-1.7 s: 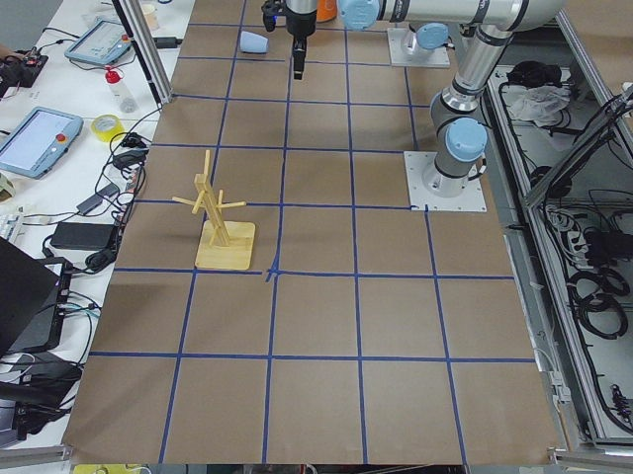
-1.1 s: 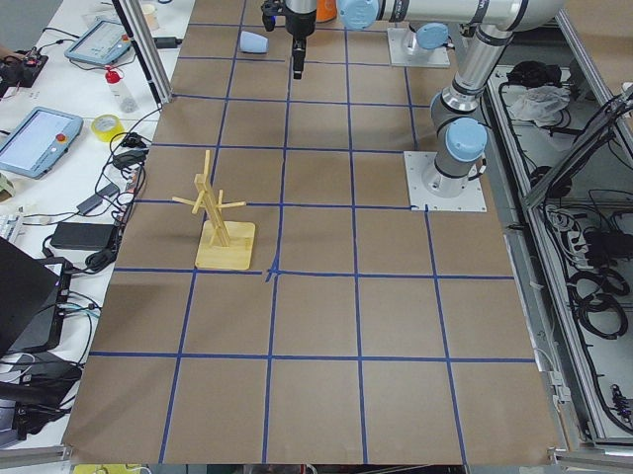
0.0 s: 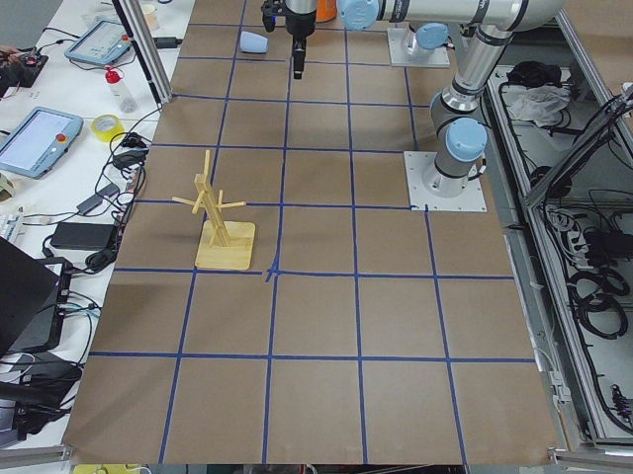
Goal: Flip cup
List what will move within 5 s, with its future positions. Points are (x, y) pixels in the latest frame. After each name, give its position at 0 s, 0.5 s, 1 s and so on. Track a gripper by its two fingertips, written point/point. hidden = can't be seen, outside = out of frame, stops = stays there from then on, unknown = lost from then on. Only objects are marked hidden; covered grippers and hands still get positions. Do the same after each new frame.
light blue cup: (253, 42) (253, 42) (253, 42) (253, 42) (253, 42) (252, 43) (251, 44) (250, 44) (251, 59) (252, 77) (257, 90)
left gripper: (270, 31)/(270, 24) (270, 31)/(270, 24) (269, 31)/(269, 24) (269, 32)/(269, 24) (256, 38)/(257, 30) (250, 43)/(251, 34) (246, 47)/(247, 38) (242, 51)/(243, 42) (248, 66)/(245, 57) (257, 84)/(248, 76) (264, 94)/(251, 88)

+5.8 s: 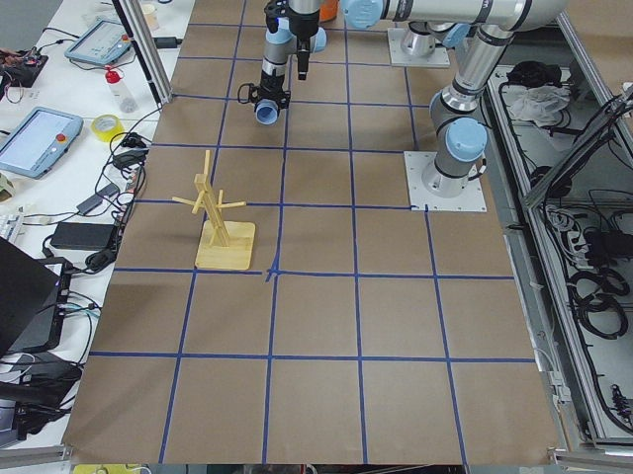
left gripper: (277, 111)/(257, 109) (280, 114)/(259, 112) (281, 115)/(259, 112) (281, 113)/(257, 110) (282, 112)/(255, 108) (274, 79)/(252, 75) (270, 42)/(257, 37) (271, 19)/(267, 12) outside outside outside
right gripper: (302, 80)/(302, 75) (302, 81)/(302, 76) (301, 81)/(301, 76) (301, 82)/(301, 77) (301, 83)/(301, 78) (287, 89)/(287, 84) (271, 104)/(271, 99) (260, 122)/(261, 116) (263, 125)/(264, 119) (261, 125)/(262, 118) (252, 118)/(253, 111)

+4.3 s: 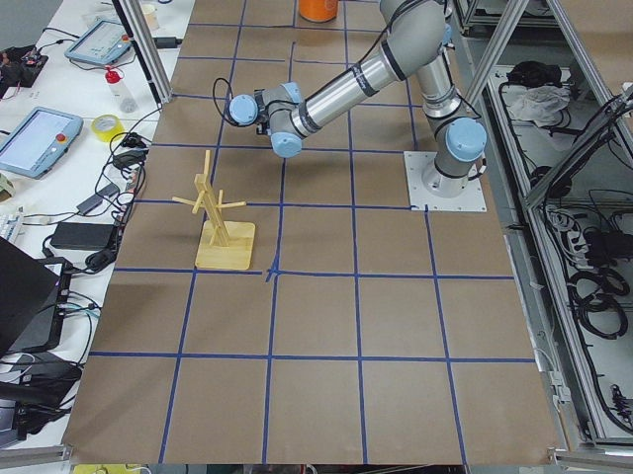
light blue cup: hidden hidden (248, 108) (242, 130) (237, 152) (235, 161) (237, 158) stops
right gripper: (265, 127)/(266, 120) (255, 121)/(256, 114) (246, 115)/(247, 108) (241, 131)/(241, 124) (236, 146)/(236, 140) (232, 145)/(232, 139) (229, 130)/(230, 124) (239, 112)/(240, 107) (274, 88)/(274, 82) (286, 77)/(286, 72) (286, 74)/(286, 69)

